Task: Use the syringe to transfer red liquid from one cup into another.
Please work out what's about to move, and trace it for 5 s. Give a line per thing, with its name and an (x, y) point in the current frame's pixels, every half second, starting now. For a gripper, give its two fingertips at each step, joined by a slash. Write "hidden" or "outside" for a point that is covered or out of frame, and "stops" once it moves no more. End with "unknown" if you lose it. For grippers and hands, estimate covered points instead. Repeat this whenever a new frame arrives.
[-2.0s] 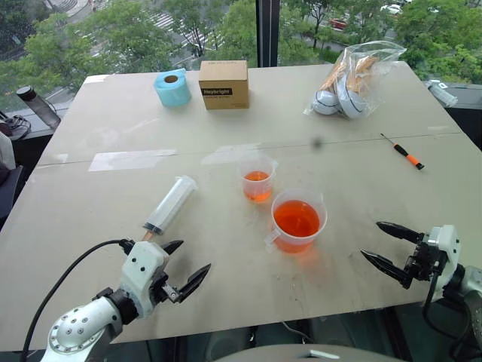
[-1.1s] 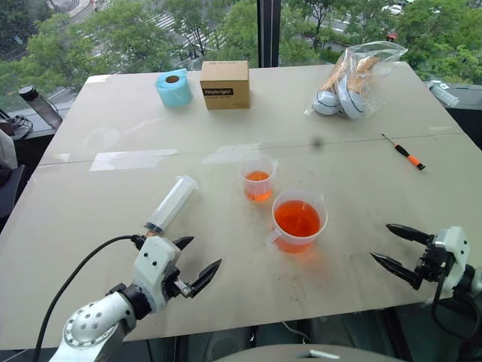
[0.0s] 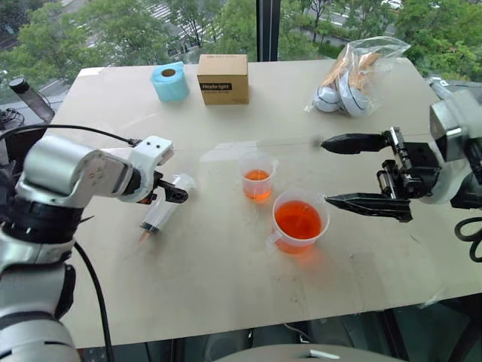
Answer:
clear plastic syringe: (169, 207) (169, 207) (195, 152) (230, 87) (294, 154) (308, 175) (309, 183) (309, 190) (311, 181) (312, 177) (319, 164)
left gripper: (160, 179)/(188, 197) (168, 183)/(191, 196) (195, 128)/(216, 138) (227, 58)/(251, 68) (301, 129)/(319, 153) (316, 153)/(332, 178) (315, 162)/(332, 186) (315, 171)/(331, 194) (314, 163)/(330, 186) (314, 162)/(330, 185) (321, 148)/(339, 170)
right gripper: (321, 145)/(325, 198) (322, 147)/(317, 195) (346, 107)/(338, 146) (377, 57)/(364, 85) (368, 73)/(365, 109) (351, 104)/(349, 140) (337, 129)/(334, 159) (323, 153)/(319, 178) (321, 138)/(318, 160) (323, 130)/(320, 152) (358, 106)/(359, 139)

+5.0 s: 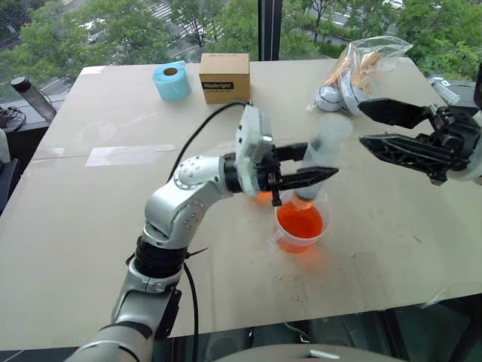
clear plastic syringe: (319, 164) (266, 87) (259, 110) (261, 121) (262, 126) (262, 133) (261, 133) (241, 107) (202, 96) (181, 145) (161, 194)
left gripper: (321, 148)/(339, 170) (265, 73)/(288, 91) (260, 97)/(278, 112) (261, 108)/(279, 121) (264, 111)/(280, 124) (264, 114)/(280, 126) (263, 112)/(280, 124) (239, 84)/(260, 96) (202, 74)/(228, 87) (193, 132)/(218, 150) (183, 190)/(209, 212)
right gripper: (358, 106)/(359, 139) (346, 90)/(350, 121) (302, 44)/(285, 72) (274, 63)/(255, 90) (261, 72)/(260, 77) (264, 94)/(262, 99) (266, 95)/(263, 103) (300, 92)/(294, 103) (354, 128)/(346, 142) (365, 162)/(355, 181) (377, 195)/(365, 220)

